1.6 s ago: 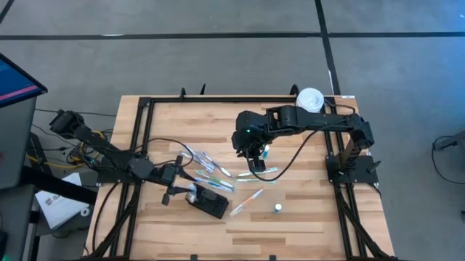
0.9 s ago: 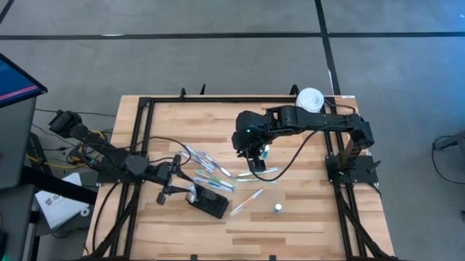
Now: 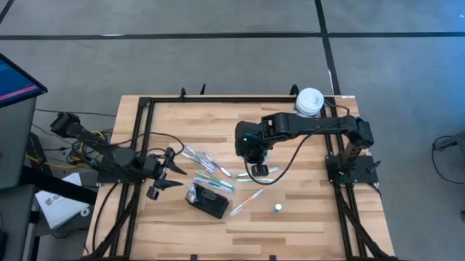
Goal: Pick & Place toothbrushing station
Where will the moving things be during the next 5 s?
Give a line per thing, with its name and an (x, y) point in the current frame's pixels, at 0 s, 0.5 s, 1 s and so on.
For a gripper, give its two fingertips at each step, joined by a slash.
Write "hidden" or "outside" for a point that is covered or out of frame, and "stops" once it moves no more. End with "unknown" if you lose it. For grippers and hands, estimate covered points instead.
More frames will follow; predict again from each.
green and white toothbrush: (257, 173) (257, 173) (257, 173) (257, 173) (257, 173) (257, 173) (257, 172) (258, 172) (257, 169) (254, 165) (244, 154)
robot's left gripper: (186, 175)/(183, 184) (186, 166)/(183, 175) (186, 166)/(183, 175) (186, 166)/(183, 175) (186, 166)/(184, 175) (186, 167)/(184, 176) (186, 167)/(184, 176) (186, 167)/(184, 176) (186, 166)/(184, 176) (186, 164)/(184, 173) (185, 163)/(183, 172)
robot's right gripper: (246, 162)/(246, 160) (256, 168)/(256, 165) (259, 171)/(259, 169) (261, 168)/(261, 166) (260, 173)/(260, 167) (262, 174)/(262, 166) (263, 173)/(263, 167) (264, 169)/(264, 169) (265, 169)/(265, 169) (260, 161)/(260, 161) (253, 149)/(253, 149)

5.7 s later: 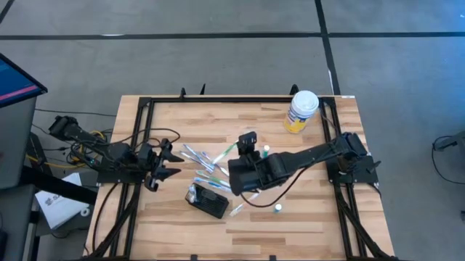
green and white toothbrush: (228, 150) (225, 152) (222, 153) (222, 157) (222, 157) (222, 158) (223, 159) (225, 159) (225, 158) (224, 156) (217, 157)
robot's left gripper: (184, 161)/(182, 170) (190, 148)/(187, 154) (204, 140)/(202, 144) (223, 147)/(219, 150) (223, 151)/(219, 154) (225, 156)/(220, 159) (227, 157)/(223, 160) (228, 156)/(227, 157) (228, 156)/(228, 156) (228, 154)/(227, 154) (218, 157)/(217, 157)
robot's right gripper: (237, 142)/(237, 142) (234, 143)/(234, 143) (226, 147)/(226, 147) (226, 151)/(226, 151) (226, 151)/(226, 151) (226, 152)/(226, 152) (226, 152)/(226, 152) (226, 153)/(226, 153) (228, 153)/(227, 153) (231, 159)/(230, 155) (246, 156)/(247, 151)

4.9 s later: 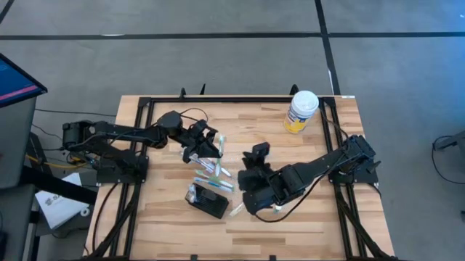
green and white toothbrush: (219, 156) (209, 159) (199, 163) (196, 168) (194, 173) (193, 176) (193, 179) (192, 183) (192, 187) (194, 189) (195, 190)
robot's left gripper: (221, 156)/(221, 156) (202, 161)/(202, 161) (199, 164)/(199, 164) (199, 169)/(198, 170) (197, 173)/(197, 173) (196, 173)/(196, 174) (194, 180)/(194, 180) (194, 179)/(194, 179) (194, 184)/(193, 185) (197, 185)/(197, 185) (198, 186)/(197, 186)
robot's right gripper: (243, 157)/(244, 152) (258, 144)/(260, 139) (271, 135)/(274, 132) (277, 137)/(278, 137) (270, 135)/(270, 135) (266, 134)/(266, 134) (262, 137)/(262, 137) (260, 138)/(260, 138) (260, 137)/(260, 137) (259, 138)/(259, 138) (253, 139)/(253, 139)

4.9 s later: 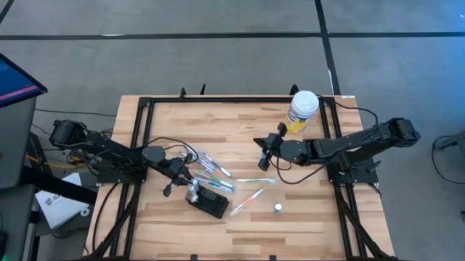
robot's left gripper: (198, 185)/(197, 186) (198, 186)/(197, 187) (198, 185)/(197, 188) (199, 185)/(197, 188) (200, 182)/(196, 189) (199, 178)/(196, 184) (201, 170)/(199, 175) (203, 152)/(202, 156) (204, 137)/(204, 141) (211, 137)/(211, 141) (213, 145)/(213, 149)

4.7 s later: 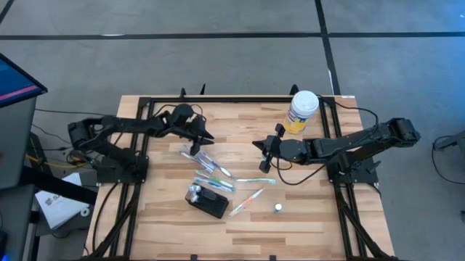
purple and white toothbrush: (217, 165) (217, 165) (217, 165) (217, 161) (217, 156) (217, 154) stops
robot's left gripper: (213, 139)/(213, 143) (214, 150)/(213, 154) (213, 155)/(212, 159) (210, 156)/(210, 159) (211, 152)/(211, 152) (212, 148)/(212, 148) (214, 151)/(214, 151) (218, 151)/(218, 151) stops
robot's right gripper: (252, 143)/(252, 143) (253, 143)/(253, 143) (253, 144)/(253, 144) (253, 144)/(253, 144) (253, 144)/(253, 144) (253, 144)/(253, 144) (245, 141)/(245, 141) (232, 148)/(232, 148) (226, 159)/(227, 155) stops

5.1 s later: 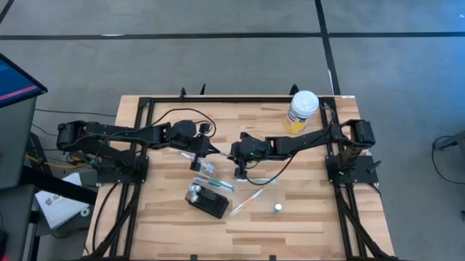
purple and white toothbrush: (219, 153) (219, 154) (216, 152) (215, 151) (214, 148) (214, 148) (214, 148) (214, 148) (212, 148) (209, 149) (207, 150)
robot's left gripper: (218, 153)/(218, 153) (216, 143)/(216, 143) (202, 132)/(202, 135) (200, 135)/(199, 140) (205, 140)/(203, 148) (207, 139)/(205, 149) (210, 138)/(208, 147) (213, 141)/(212, 149) (212, 147)/(212, 148) (212, 148)/(211, 148) (204, 153)/(204, 153)
robot's right gripper: (227, 158)/(228, 157) (227, 157)/(227, 157) (224, 156)/(224, 155) (218, 152)/(218, 151) (217, 152)/(217, 151) (217, 152)/(217, 151) (217, 152)/(217, 151) (217, 152)/(217, 151) (217, 152)/(217, 151) (218, 156)/(218, 149) (219, 160)/(219, 149)

